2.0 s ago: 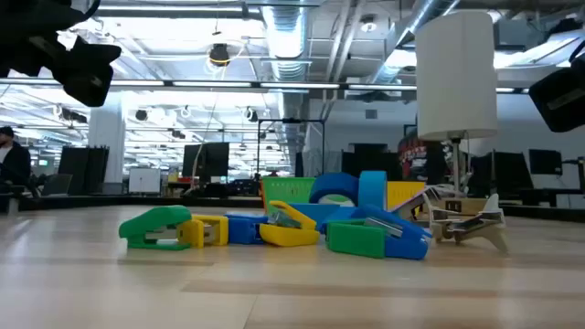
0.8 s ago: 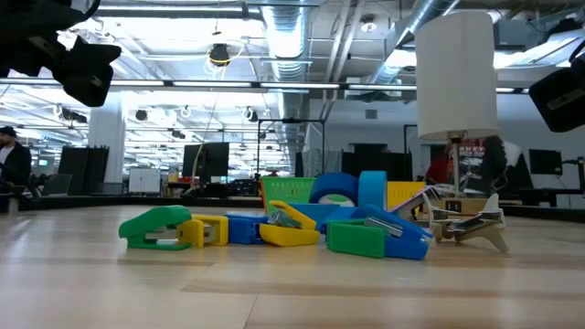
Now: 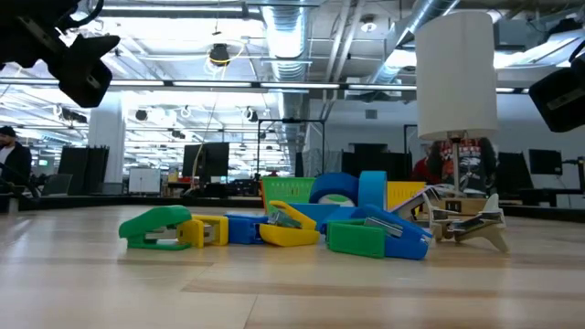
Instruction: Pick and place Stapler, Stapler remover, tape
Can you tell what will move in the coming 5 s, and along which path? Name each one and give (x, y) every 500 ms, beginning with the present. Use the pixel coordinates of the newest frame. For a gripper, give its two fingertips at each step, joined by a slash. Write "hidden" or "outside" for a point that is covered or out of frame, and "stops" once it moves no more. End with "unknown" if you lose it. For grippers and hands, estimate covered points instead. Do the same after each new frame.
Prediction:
robot's left gripper: (118, 39)/outside (143, 41)/(125, 7) (155, 40)/(140, 13) (129, 11)/outside (224, 83)/(209, 66) (253, 77)/(242, 59) (237, 80)/(218, 58) stops
robot's right gripper: outside outside outside outside/(496, 16) outside/(457, 3) (445, 66)/(434, 71) (389, 101)/(380, 103) (398, 163)/(385, 159) (400, 158)/(387, 152) (391, 160)/(380, 155) (385, 162)/(359, 152)

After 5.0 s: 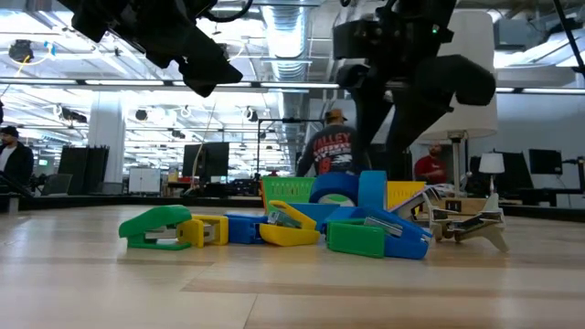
light blue tape roll: (372, 195) (380, 196) (378, 196) (375, 196) (372, 196) (372, 196) (374, 196) (382, 195) (389, 189) (385, 184) (381, 178)
robot's left gripper: (238, 78)/(219, 57) (238, 78)/(219, 57) (238, 78)/(219, 57) (237, 80)/(219, 57) (233, 82)/(215, 57) (228, 77)/(207, 51) (228, 78)/(208, 51) (228, 78)/(208, 51) (234, 76)/(217, 50) (260, 61)/(254, 44) (244, 90)/(236, 76)
robot's right gripper: (385, 162)/(359, 152) (390, 187)/(364, 175) (386, 183)/(362, 171) (358, 139)/(358, 138) (347, 148)/(369, 151) (346, 170)/(371, 176) (360, 179)/(384, 182) (362, 190)/(379, 193) (381, 169)/(387, 169) (366, 116)/(373, 115) (372, 172)/(379, 170)

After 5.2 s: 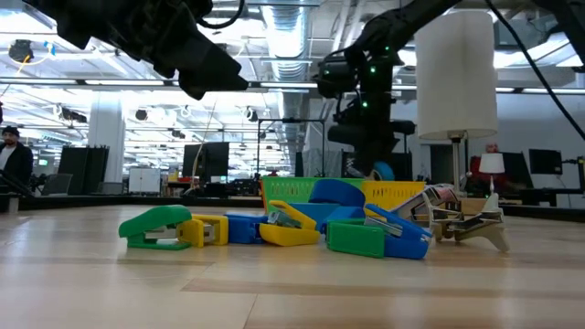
dark blue tape roll: (336, 195) (336, 195) (336, 195) (336, 195) (336, 195) (337, 195) (343, 179) (353, 152) (358, 136) hidden hidden
robot's left gripper: (246, 86)/(238, 72) (246, 86)/(238, 72) (245, 80)/(232, 69) (251, 115)/(230, 114) (254, 97)/(235, 93) (260, 100)/(244, 96) stops
robot's right gripper: (369, 173)/(376, 171) (367, 171)/(380, 166) (350, 116)/(364, 113) (351, 109)/(347, 106) (349, 182)/(343, 171) (351, 194)/(343, 190) (349, 194)/(343, 194) (358, 170)/(357, 170) (367, 147)/(367, 147) (388, 180)/(390, 179) (386, 178)/(388, 174)

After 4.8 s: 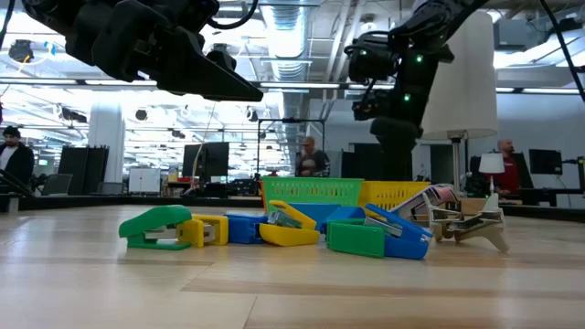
light blue tape roll: (311, 217) (311, 217) (311, 217) (311, 217) (311, 217) (322, 165) (348, 105) (366, 154) (373, 174) (378, 185) (378, 186)
robot's left gripper: (261, 98)/(246, 94) (261, 98)/(246, 94) (260, 99)/(246, 92) (254, 98)/(238, 88) (254, 99)/(238, 89) (254, 99)/(238, 89) (254, 99)/(238, 89) (254, 99)/(238, 89) (254, 99)/(238, 89) (253, 101)/(237, 91) (240, 124)/(223, 116)
robot's right gripper: (386, 178)/(388, 176) (363, 157)/(366, 154) (316, 114)/(317, 117) (307, 186)/(307, 180) (306, 231)/(306, 224) (314, 186)/(314, 185) (349, 101)/(351, 101) (369, 164)/(372, 162) (378, 171)/(381, 169) (379, 167)/(386, 160) (355, 96)/(363, 93)

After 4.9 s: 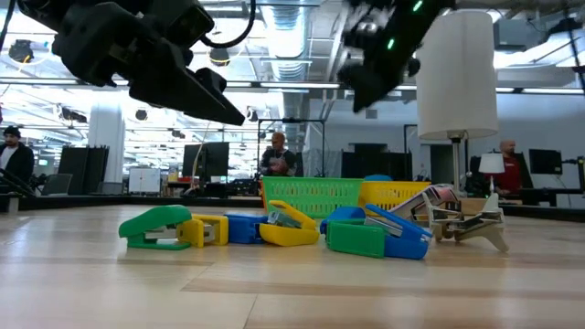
pink stapler: (443, 203) (443, 203) (443, 203) (443, 203) (443, 203) (443, 203) (443, 203) (443, 203) (443, 203) (442, 203) (414, 164)
robot's left gripper: (241, 123)/(223, 116) (200, 142)/(159, 132) (207, 197)/(172, 199) (241, 164)/(216, 162) (273, 137)/(261, 126) stops
robot's right gripper: (355, 109)/(364, 105) (374, 66)/(376, 69) (377, 65)/(377, 68) (383, 76)/(383, 78) (440, 154)/(439, 155) (461, 163)/(460, 168) (490, 235)/(483, 231) (457, 219)/(454, 217) (444, 215)/(442, 214) stops

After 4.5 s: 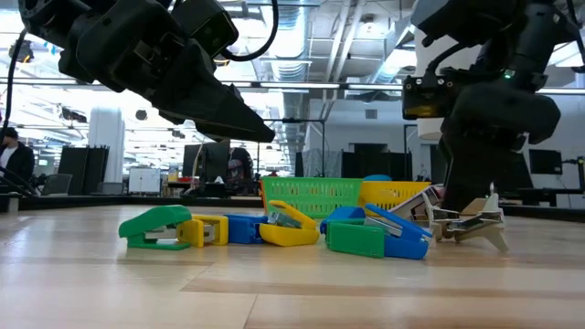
pink stapler: (442, 203) (414, 164) (386, 125) (361, 86) (349, 49) (341, 22) (348, 30) (352, 39) (356, 50) (359, 61) (358, 62)
robot's left gripper: (272, 139)/(259, 128) (272, 139)/(259, 128) (272, 138)/(258, 129) (302, 63)/(292, 43) (308, 47)/(305, 26) (319, 29)/(313, 1) (332, 46)/(329, 20) (348, 61)/(347, 37) (363, 56)/(363, 32) (360, 77)/(363, 59) (360, 73)/(363, 53)
robot's right gripper: (447, 217)/(445, 216) (446, 217)/(445, 217) (410, 155)/(410, 155) (372, 91)/(372, 91) (354, 35)/(354, 36) (355, 36)/(355, 37) (363, 45)/(362, 46) (366, 54)/(365, 55) (376, 76)/(376, 76) stops

